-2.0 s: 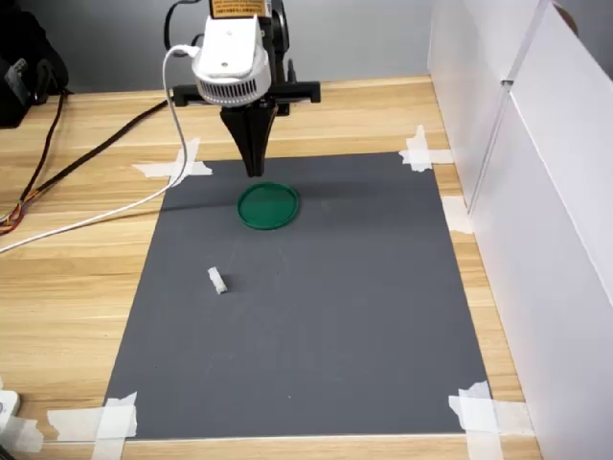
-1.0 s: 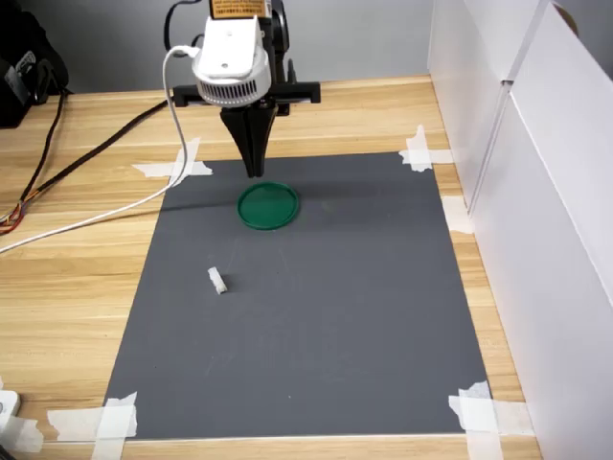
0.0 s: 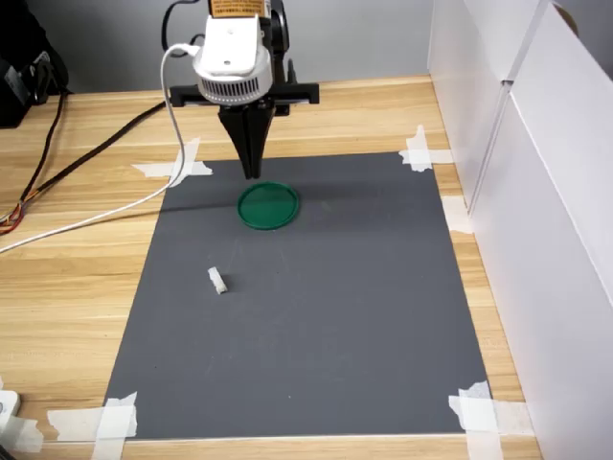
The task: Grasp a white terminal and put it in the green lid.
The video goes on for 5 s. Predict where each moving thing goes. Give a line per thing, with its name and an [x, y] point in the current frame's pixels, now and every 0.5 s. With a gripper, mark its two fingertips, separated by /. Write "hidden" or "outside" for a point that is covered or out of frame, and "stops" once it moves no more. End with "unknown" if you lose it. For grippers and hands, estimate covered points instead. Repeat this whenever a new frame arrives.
gripper: [252, 177]/[252, 177] [253, 185]/[253, 185] [225, 176]/[225, 176] [216, 185]/[216, 185] [229, 183]/[196, 197] [229, 185]/[175, 204] [233, 195]/[185, 220] [200, 204]/[152, 230] [225, 224]/[183, 254] [223, 248]/[181, 276] [224, 249]/[183, 278]

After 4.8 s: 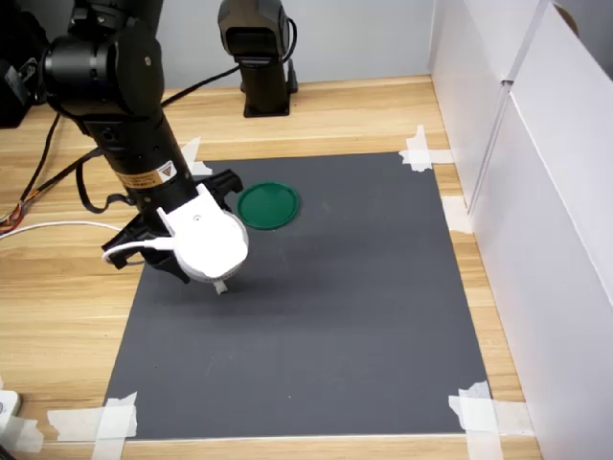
white terminal: [217, 281] [217, 281] hidden hidden hidden [199, 239] [222, 184] [260, 171] [267, 181] [270, 190] [267, 197]
gripper: [223, 249]/[182, 278] [230, 247]/[192, 278] [228, 259]/[191, 290] [230, 267]/[196, 297] [217, 279]/[210, 284] [201, 238]/[192, 243] [221, 182]/[214, 187] [253, 166]/[249, 171] [269, 172]/[265, 177] [272, 177]/[262, 191] [278, 173]/[256, 199]

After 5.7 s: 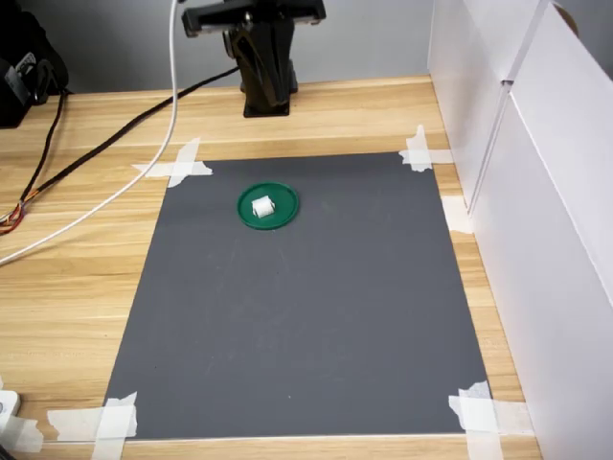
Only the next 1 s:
gripper: [281, 105]/[281, 106] [245, 74]/[245, 74] [235, 73]/[235, 73]

